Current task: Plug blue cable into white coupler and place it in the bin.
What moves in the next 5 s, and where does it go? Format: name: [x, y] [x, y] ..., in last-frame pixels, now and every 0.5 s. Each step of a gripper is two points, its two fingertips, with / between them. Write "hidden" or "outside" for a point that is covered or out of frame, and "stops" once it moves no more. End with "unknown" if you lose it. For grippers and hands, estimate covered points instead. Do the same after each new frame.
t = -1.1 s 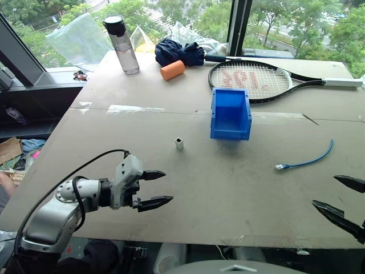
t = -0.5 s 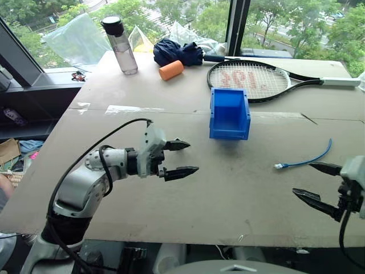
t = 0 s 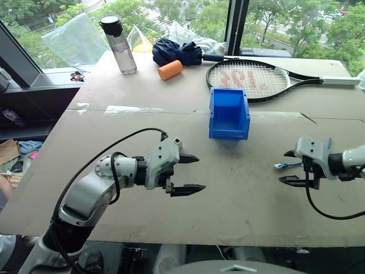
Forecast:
blue cable: [308, 162] [296, 161] [252, 160] [249, 162] [247, 155] [247, 136] [255, 117] [258, 117] [267, 115] [273, 116] [275, 115]
left gripper: [200, 160]/[206, 187] [199, 158]/[207, 186] [199, 153]/[207, 180] [215, 149]/[221, 171] [216, 151]/[219, 161] [217, 145]/[220, 147] [220, 134]/[222, 135] [223, 135]/[225, 136] [201, 133]/[208, 139] [170, 131]/[185, 144] [182, 142]/[190, 147]
right gripper: [283, 155]/[278, 179] [268, 162]/[267, 167] [227, 158]/[225, 166] [255, 159]/[245, 178] [264, 169]/[249, 185] [244, 156]/[232, 165] [230, 132]/[225, 135] [225, 127]/[223, 130] [230, 126]/[228, 129] [235, 126]/[233, 129] [232, 130]/[230, 132]

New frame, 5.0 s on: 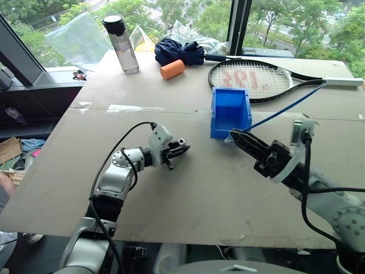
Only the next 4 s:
blue cable: [275, 115] [226, 110] [212, 114] [203, 118] [209, 119] [225, 111] [235, 103] [235, 99] [233, 96]
white coupler: [182, 144] [206, 162] [207, 163] [206, 163] [205, 164] [214, 157] [221, 143] [223, 128] [223, 121]
left gripper: [182, 142]/[190, 147] [209, 159]/[211, 168] [209, 160]/[212, 169] [209, 160]/[212, 170] [208, 160]/[211, 170] [202, 156]/[207, 170] [194, 153]/[201, 171] [186, 155]/[196, 172] [176, 160]/[188, 176]
right gripper: [232, 130]/[230, 132] [209, 147]/[206, 152] [205, 151]/[203, 156] [202, 153]/[200, 159] [203, 154]/[201, 161] [212, 146]/[211, 152] [242, 144]/[237, 153] [281, 148]/[268, 162] [308, 159]/[291, 175]

